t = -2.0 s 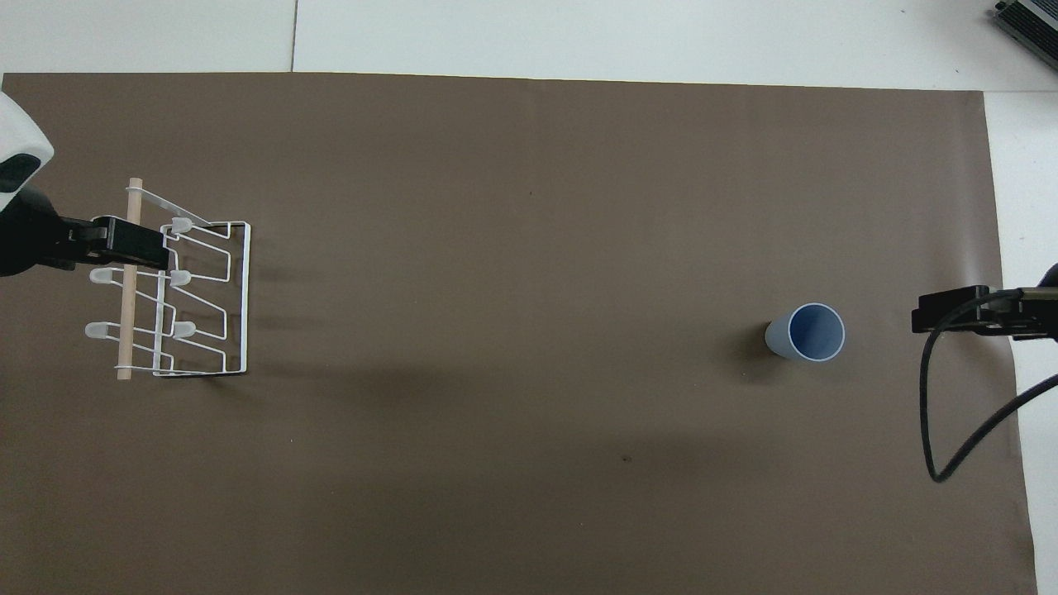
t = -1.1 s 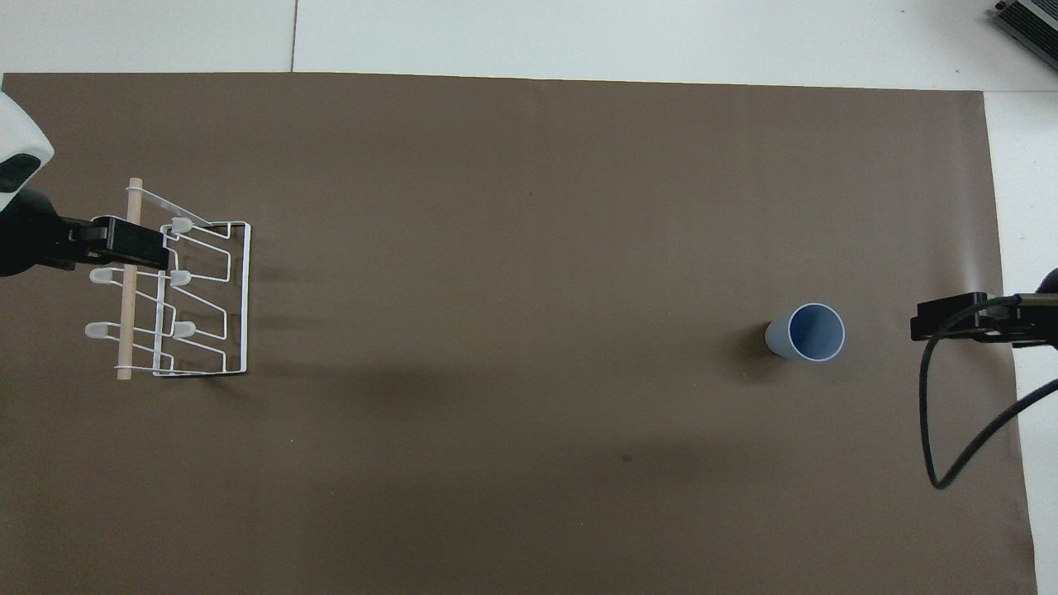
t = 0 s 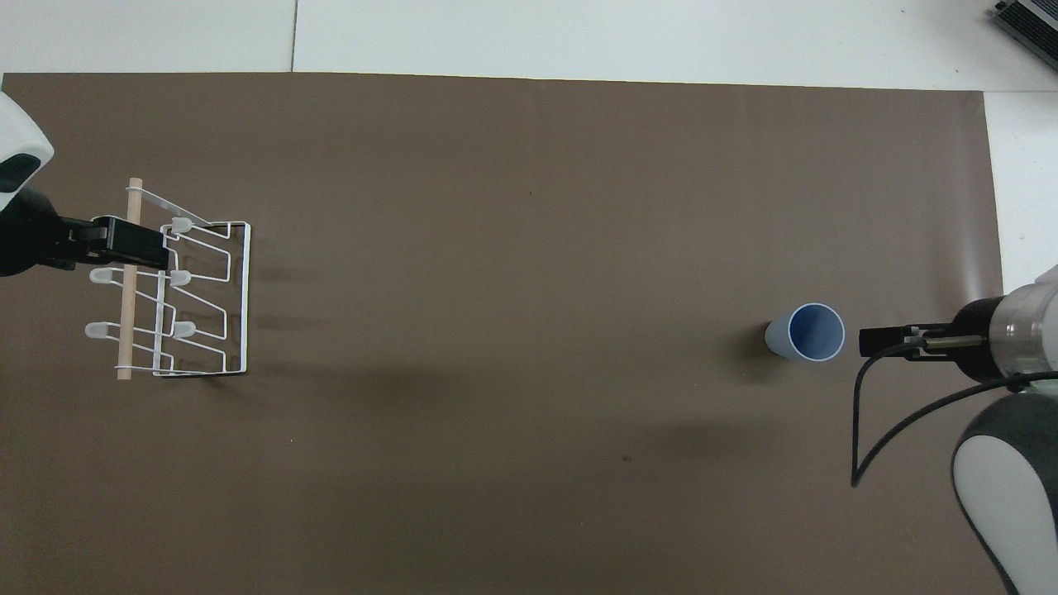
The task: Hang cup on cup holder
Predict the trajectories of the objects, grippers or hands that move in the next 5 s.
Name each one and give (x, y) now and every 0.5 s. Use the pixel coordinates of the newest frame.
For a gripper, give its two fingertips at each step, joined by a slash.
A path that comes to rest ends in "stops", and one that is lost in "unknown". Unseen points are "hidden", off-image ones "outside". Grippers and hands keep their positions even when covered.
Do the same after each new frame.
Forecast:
light blue cup: (805, 332) (805, 332) (805, 332) (805, 332) (805, 332) (805, 333) (803, 335) (805, 331) (822, 314) (864, 293) (861, 299)
robot's right gripper: (917, 334)/(841, 333) (877, 332)/(811, 331) (869, 333)/(805, 330) (867, 335)/(805, 331) (865, 339)/(804, 335) (848, 342)/(806, 339) (829, 341)/(819, 340) (826, 337)/(823, 337) (842, 320)/(839, 320) (900, 297)/(896, 297) (876, 306)/(872, 306)

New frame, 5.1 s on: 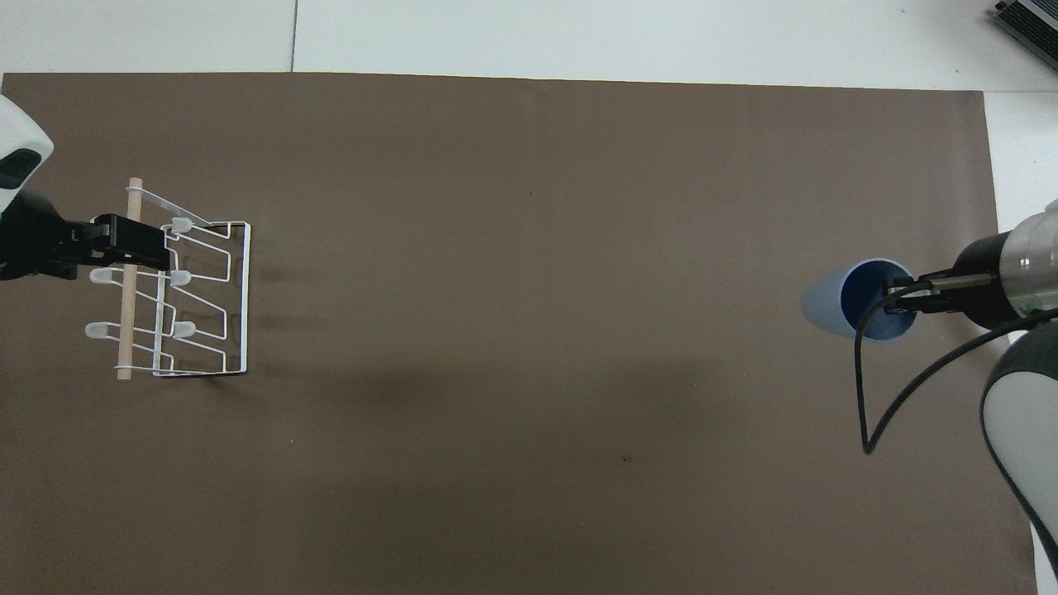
light blue cup: (860, 301) (766, 300) (638, 295) (535, 300) (472, 306) (429, 315) (420, 324) (427, 322) (421, 320) (379, 305) (308, 291)
robot's left gripper: (167, 248)/(84, 278) (204, 201)/(171, 285) (226, 163)/(232, 259) (326, 184)/(326, 284) (369, 217)/(369, 328) (378, 247)/(377, 360) (390, 265)/(389, 354) (394, 269)/(392, 354) (394, 270)/(393, 355) (351, 258)/(352, 339) (271, 243)/(271, 315)
robot's right gripper: (866, 306)/(862, 306) (766, 306)/(763, 306) (664, 292)/(661, 292) (569, 298)/(566, 298) (496, 308)/(492, 308) (456, 324)/(452, 323) (462, 321)/(458, 321) (465, 324)/(461, 323) (483, 327)/(442, 322) (509, 328)/(434, 320) (566, 285)/(488, 312)

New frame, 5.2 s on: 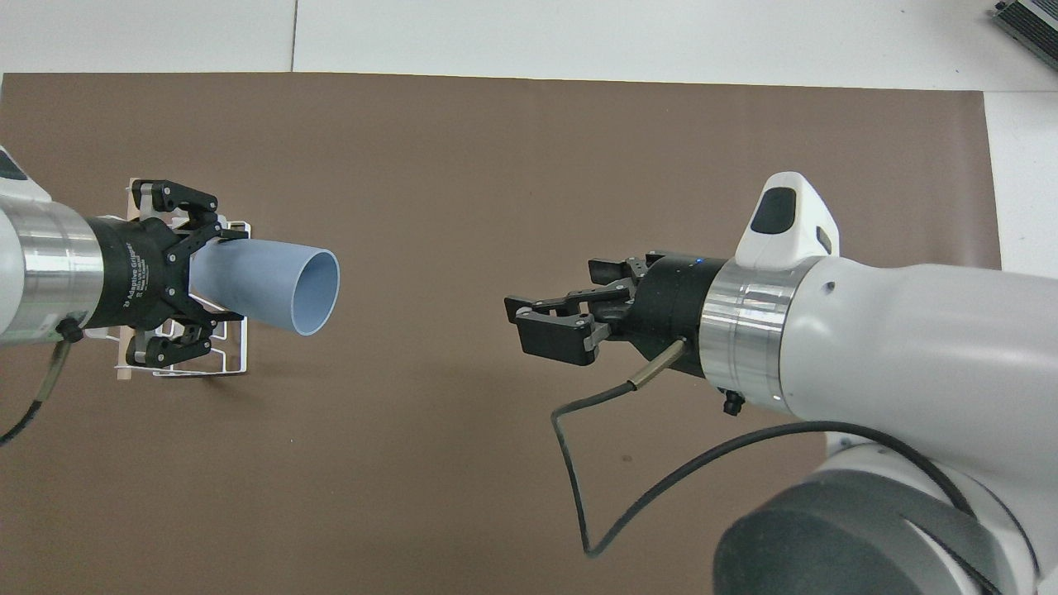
light blue cup: (268, 284) (171, 257) (104, 239) (129, 228) hidden hidden hidden hidden hidden hidden (177, 233)
robot's left gripper: (219, 234)/(215, 305) (102, 194)/(87, 262) (51, 168)/(20, 229) (93, 166)/(61, 219) (95, 158)/(61, 209) (117, 168)/(84, 217) (120, 172)/(85, 220) (117, 168)/(82, 216) (110, 158)/(75, 207) (130, 168)/(95, 213) (147, 184)/(112, 226)
robot's right gripper: (606, 260)/(530, 299) (725, 223)/(652, 275) (874, 231)/(795, 273) (931, 294)/(841, 312) (935, 320)/(841, 322) (925, 323)/(834, 322) (930, 323)/(839, 320) (952, 312)/(862, 312) (960, 308)/(871, 309) stops

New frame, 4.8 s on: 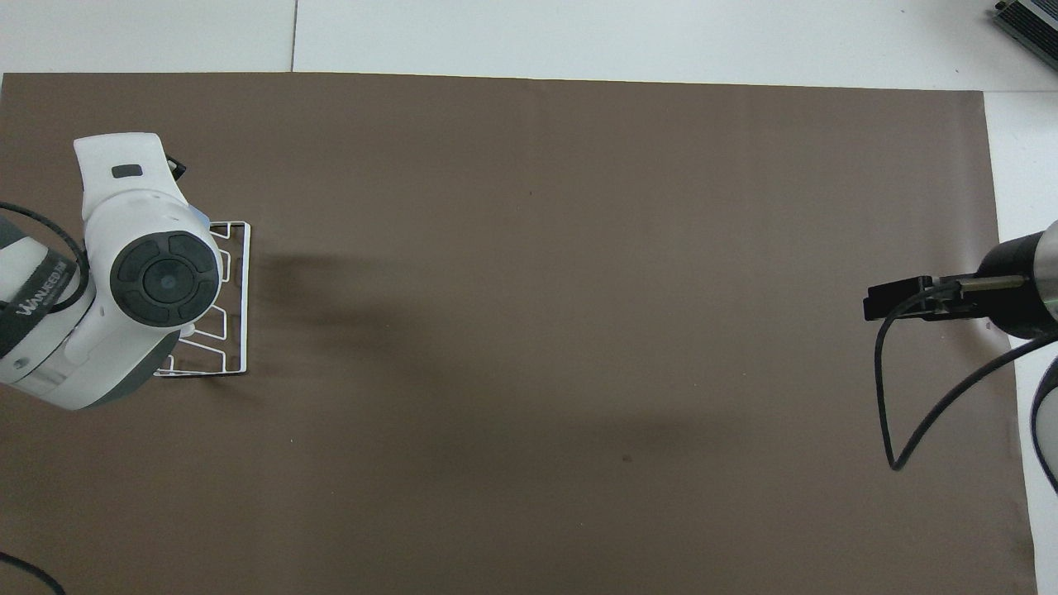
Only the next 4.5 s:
light blue cup: (174, 231) (182, 235) (205, 236) stops
robot's left gripper: (141, 176)/(106, 221) (152, 176)/(105, 234) (150, 157)/(102, 216) (163, 157)/(105, 213) (138, 223)/(52, 259) (103, 244)/(13, 274) (102, 261)/(9, 276) (109, 275)/(15, 282) (112, 283)/(18, 285) (83, 281)/outside

